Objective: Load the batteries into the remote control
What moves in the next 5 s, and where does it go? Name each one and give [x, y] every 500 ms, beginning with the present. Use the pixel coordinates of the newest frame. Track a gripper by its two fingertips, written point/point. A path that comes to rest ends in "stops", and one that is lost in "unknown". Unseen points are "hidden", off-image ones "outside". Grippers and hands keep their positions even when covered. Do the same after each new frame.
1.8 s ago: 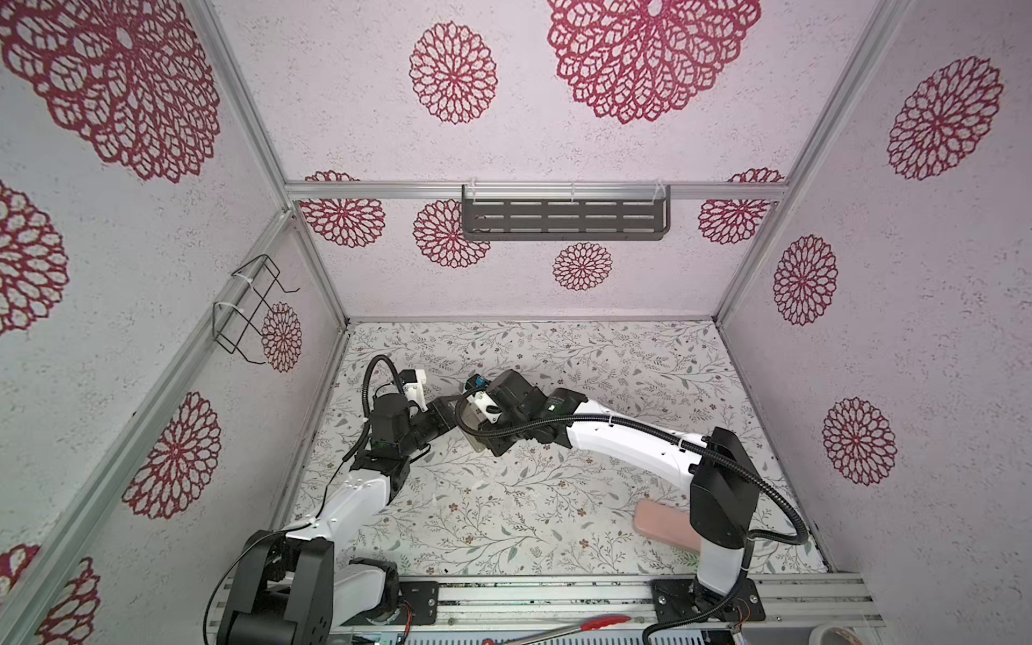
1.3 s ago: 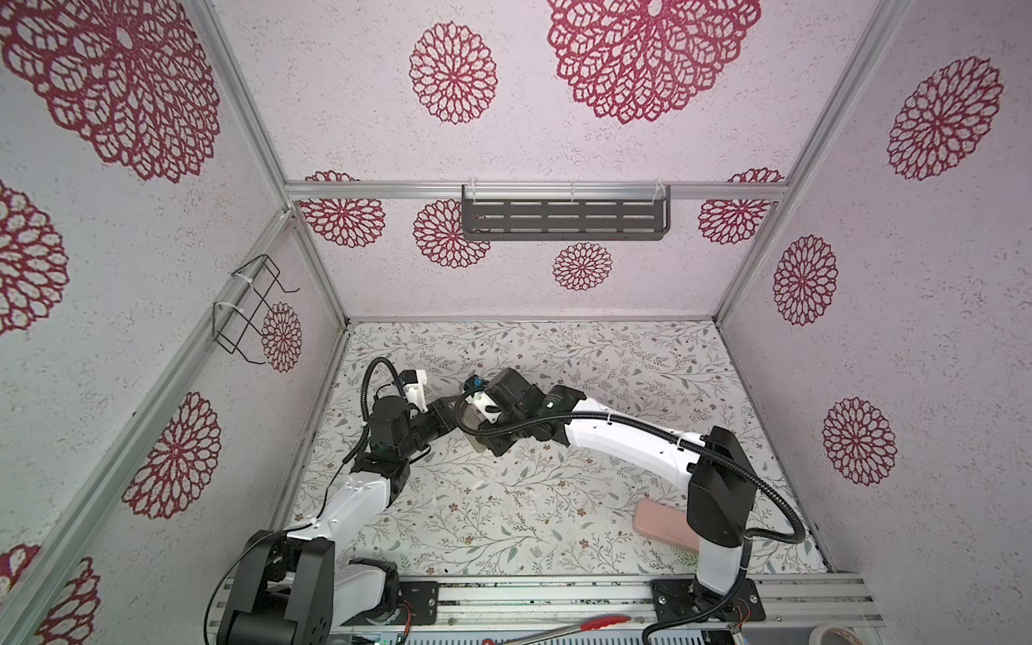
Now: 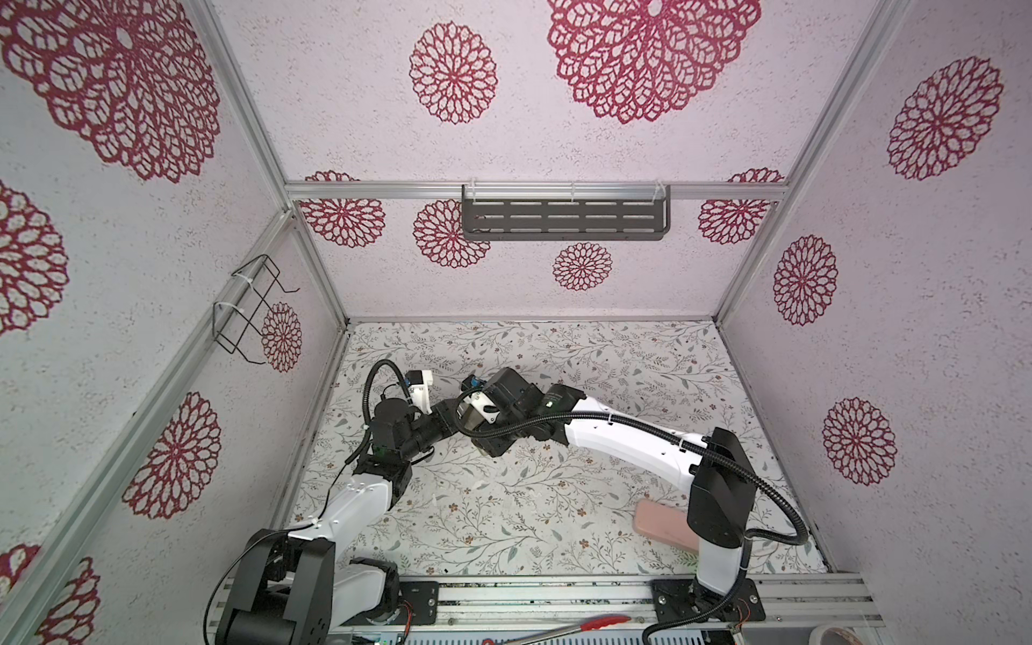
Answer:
white remote control: [477, 429] [479, 429] [479, 430] [479, 431] [477, 431] [476, 427] [476, 424] [476, 422] [477, 422] [487, 417] [501, 407]
robot's right gripper: [473, 443]/[489, 427] [482, 434]/[501, 416] [493, 433]/[511, 418] [489, 435]/[505, 420] [487, 440]/[516, 414] [480, 441]/[510, 414] [473, 444]/[497, 421] [473, 442]/[487, 427] [472, 446]/[485, 432] [483, 445]/[496, 432] [497, 438]/[503, 423]

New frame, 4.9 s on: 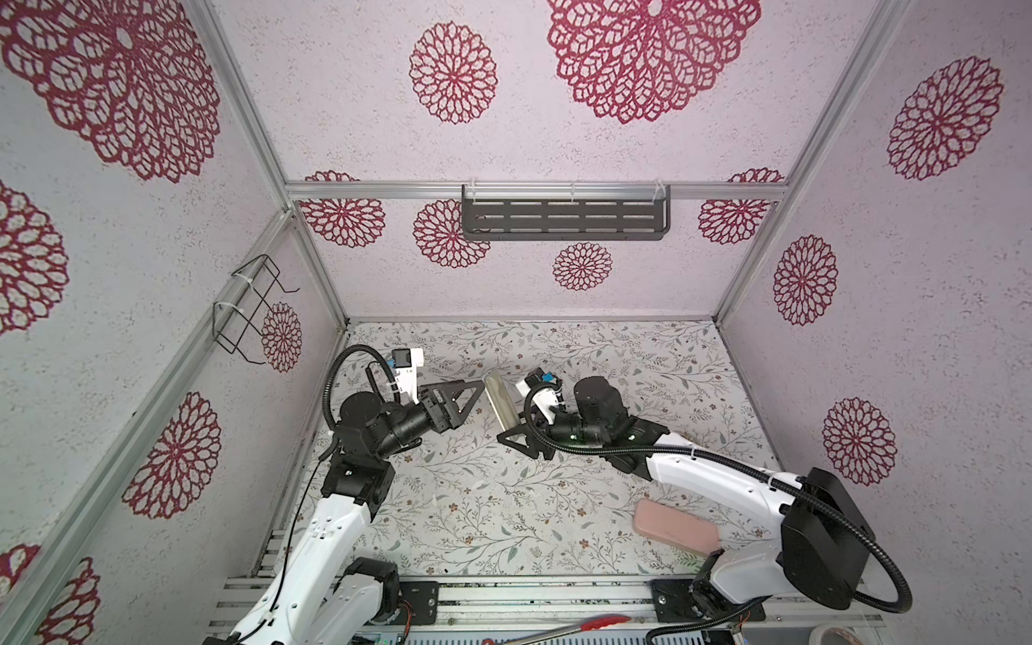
white remote control: [501, 408] [501, 402] [502, 399] [503, 397] [485, 399] [472, 424] [480, 446] [492, 458] stops
robot's left gripper: [465, 383]/[483, 385] [495, 382]/[505, 399] [507, 392]/[512, 403] [508, 391]/[513, 401] [485, 388]/[501, 389] [457, 422]/[478, 417] [473, 445]/[495, 442] [482, 457]/[503, 455] [483, 458]/[504, 455] [474, 453]/[508, 449] [391, 404]/[435, 388]
robot's right gripper: [498, 439]/[506, 425] [497, 440]/[498, 423] [498, 439]/[497, 423] [498, 438]/[498, 422] [528, 429]/[550, 404] [565, 421]/[602, 404] [572, 423]/[611, 407] [572, 424]/[611, 409] [574, 422]/[614, 408] [581, 416]/[621, 402] [637, 404]/[685, 403]

